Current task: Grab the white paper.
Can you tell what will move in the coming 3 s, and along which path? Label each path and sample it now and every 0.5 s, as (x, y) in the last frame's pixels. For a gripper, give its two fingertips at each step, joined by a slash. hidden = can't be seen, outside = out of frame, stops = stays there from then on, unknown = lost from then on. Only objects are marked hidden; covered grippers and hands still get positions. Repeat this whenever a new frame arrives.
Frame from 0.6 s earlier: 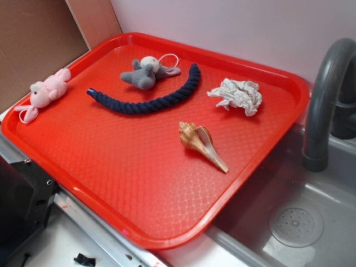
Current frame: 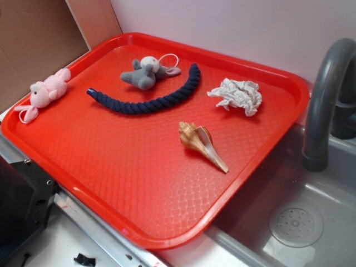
crumpled white paper: (238, 96) (238, 96) (238, 96) (238, 96) (246, 96) (219, 82) (192, 68)
robot's right gripper: outside (31, 32)/(73, 19) (124, 64)/(171, 35) (195, 82)/(238, 55) (227, 101)/(270, 84) (239, 106)/(273, 95) (220, 88)/(240, 83)

